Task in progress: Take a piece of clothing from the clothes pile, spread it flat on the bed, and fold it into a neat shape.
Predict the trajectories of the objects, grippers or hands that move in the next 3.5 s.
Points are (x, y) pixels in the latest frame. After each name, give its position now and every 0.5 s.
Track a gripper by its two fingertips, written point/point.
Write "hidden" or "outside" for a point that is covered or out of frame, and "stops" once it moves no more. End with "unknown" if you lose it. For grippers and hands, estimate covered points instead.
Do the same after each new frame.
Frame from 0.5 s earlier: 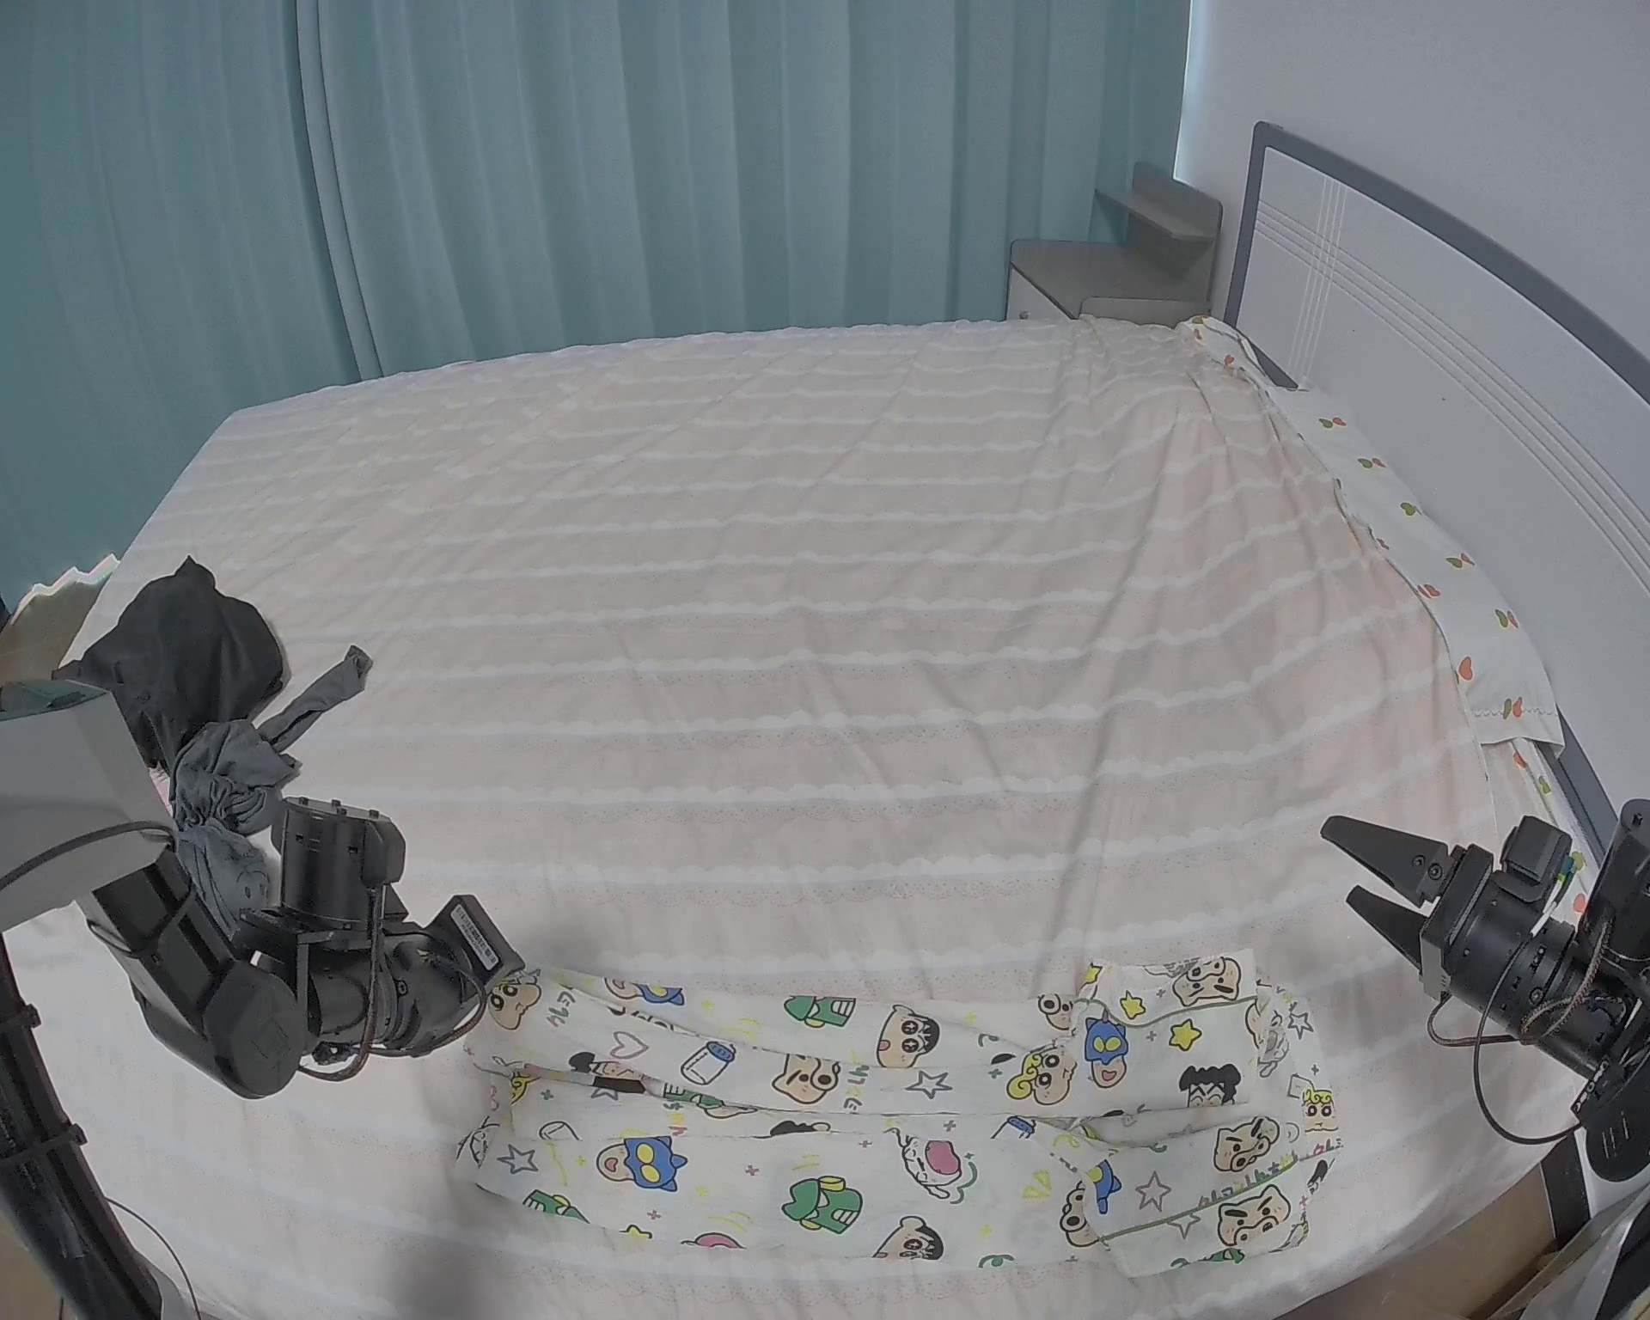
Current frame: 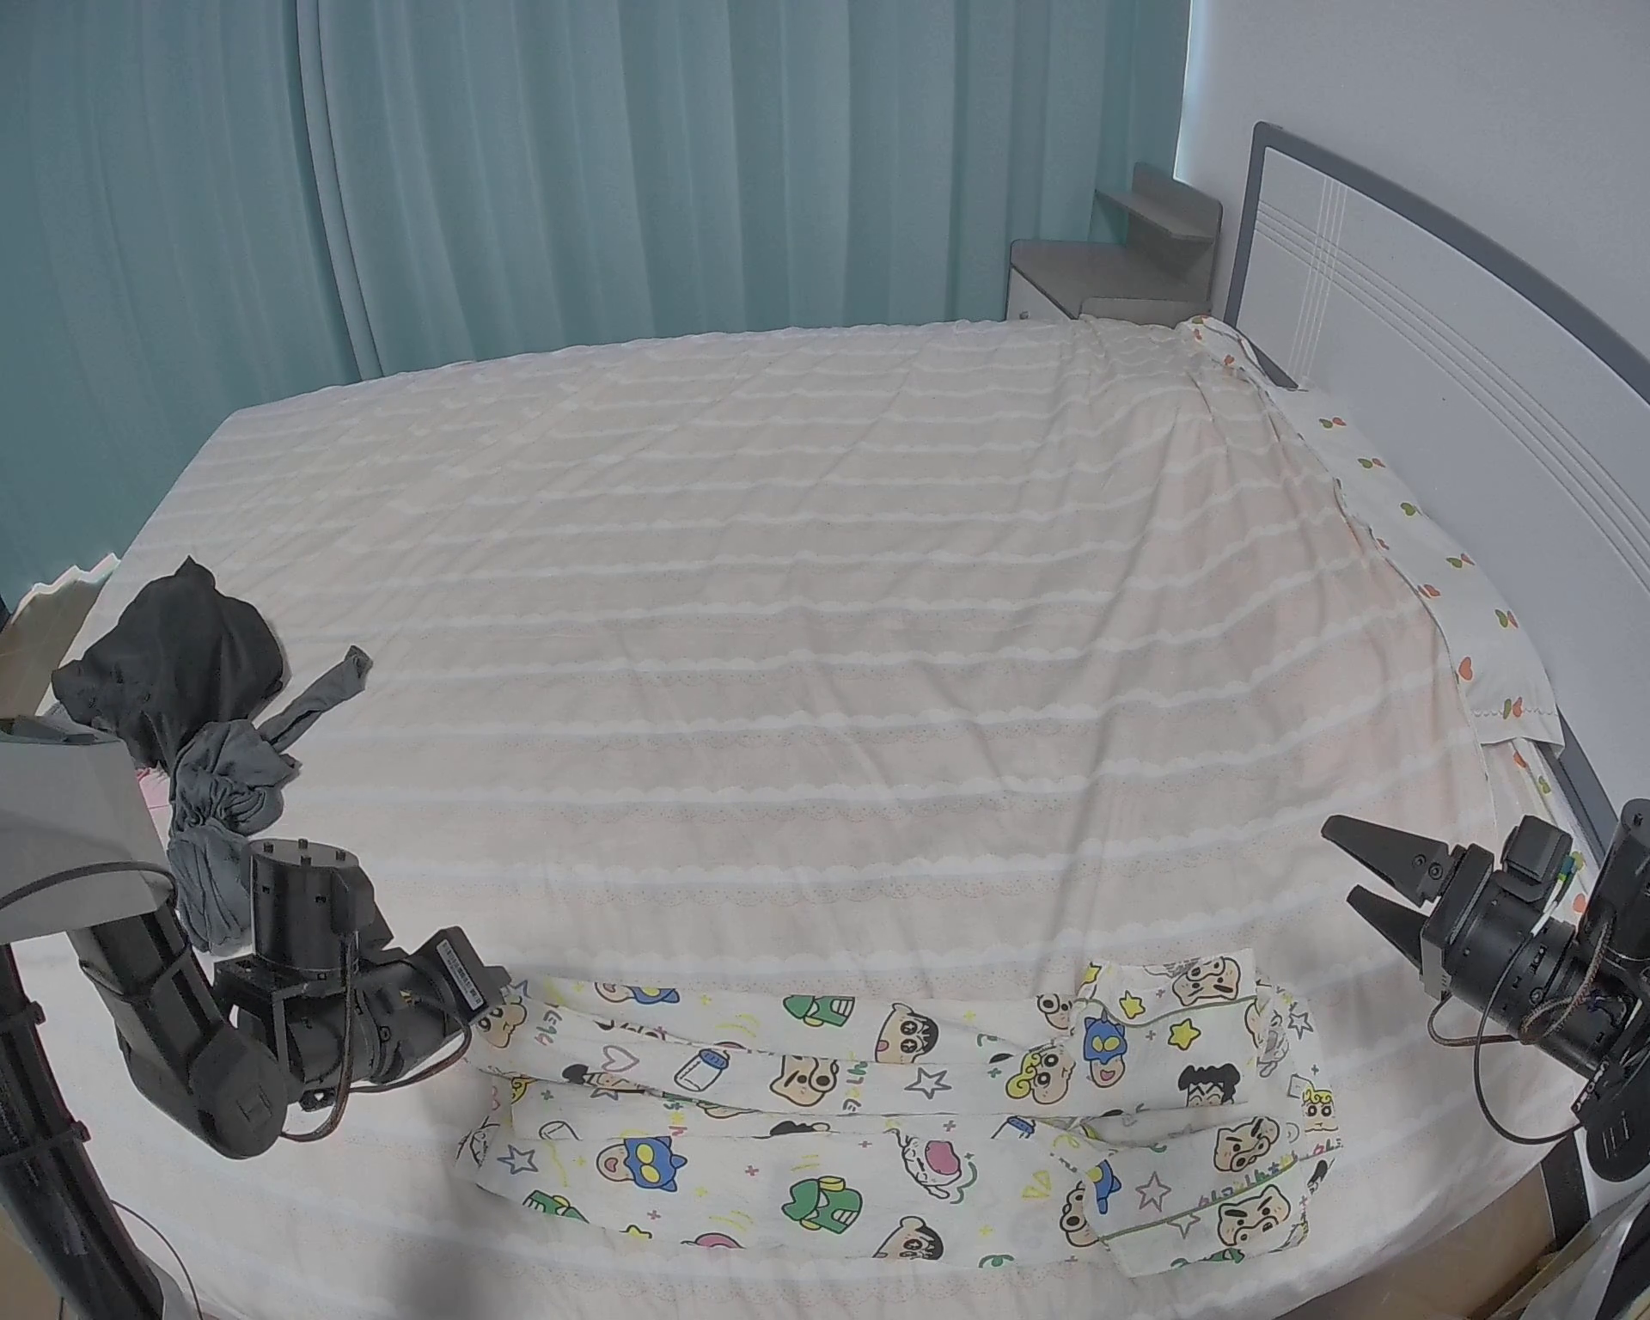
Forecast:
robot's left gripper: (497, 974)/(500, 971) (458, 1057)/(530, 1011) (436, 1016)/(520, 958) (517, 1073)/(612, 1027) (474, 1086)/(570, 1045) (414, 1048)/(517, 1038) (462, 1091)/(569, 1101) (490, 1095)/(596, 1105)

